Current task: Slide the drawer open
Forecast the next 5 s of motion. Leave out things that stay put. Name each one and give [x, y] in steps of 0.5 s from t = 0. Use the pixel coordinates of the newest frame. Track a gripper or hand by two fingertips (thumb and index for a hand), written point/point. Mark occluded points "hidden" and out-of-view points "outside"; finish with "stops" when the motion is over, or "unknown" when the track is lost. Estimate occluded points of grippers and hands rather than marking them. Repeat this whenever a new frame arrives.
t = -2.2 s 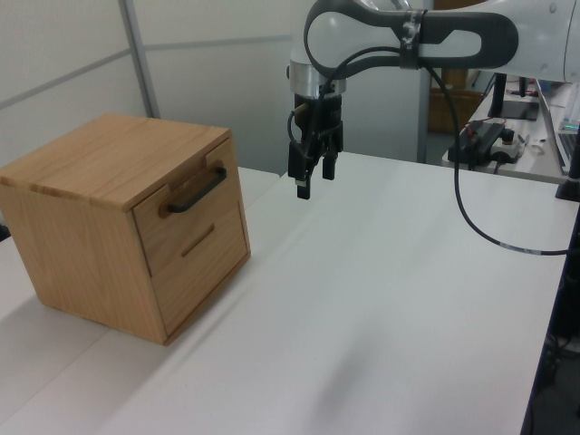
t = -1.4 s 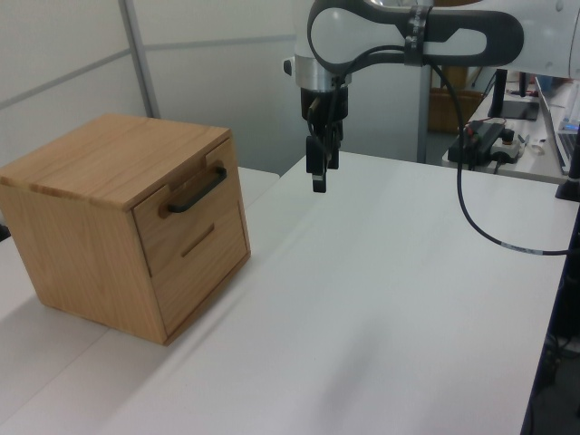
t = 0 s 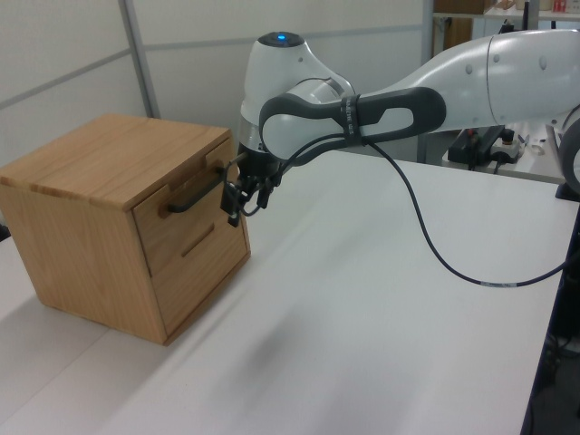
wooden drawer with black handle: [178, 204] [178, 204] [178, 204] [178, 204] [178, 204] [178, 204] [179, 205] [201, 213] [219, 219] [225, 220] [225, 220]
human hand: outside outside outside outside outside [558, 44]/[546, 27] [557, 44]/[549, 46] outside outside outside outside
gripper: [263, 206]/[236, 224] [244, 204]/[205, 204] [232, 204]/[194, 194] [216, 195]/[194, 185] [211, 194]/[194, 183] [209, 197]/[196, 189] [208, 198]/[202, 194] [241, 206]/[234, 203] [273, 216]/[266, 213] [282, 223]/[269, 218] [299, 206]/[260, 196]

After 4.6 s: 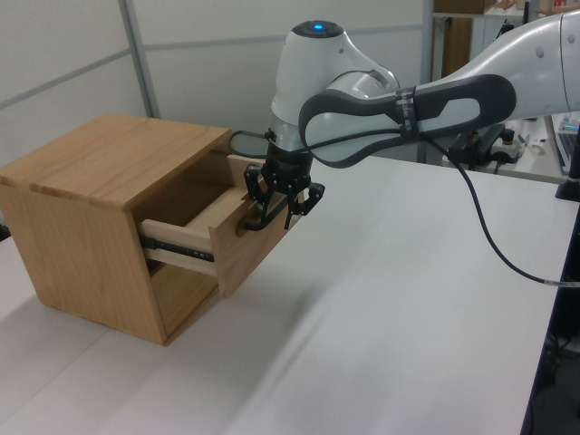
gripper: [285, 225]/[267, 219] [305, 202]/[260, 191] [324, 197]/[279, 208] [329, 181]/[302, 202] [329, 179]/[309, 203] [329, 181]/[309, 205] [328, 180]/[309, 205] [328, 181]/[308, 205] [326, 178]/[306, 203] stops

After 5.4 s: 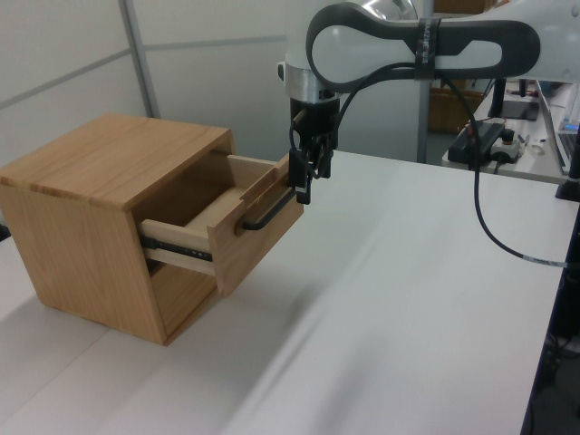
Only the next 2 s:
gripper: [324, 177]/[305, 202] [325, 177]/[305, 202] [327, 174]/[307, 199] [333, 167]/[312, 191] [333, 167]/[312, 191]

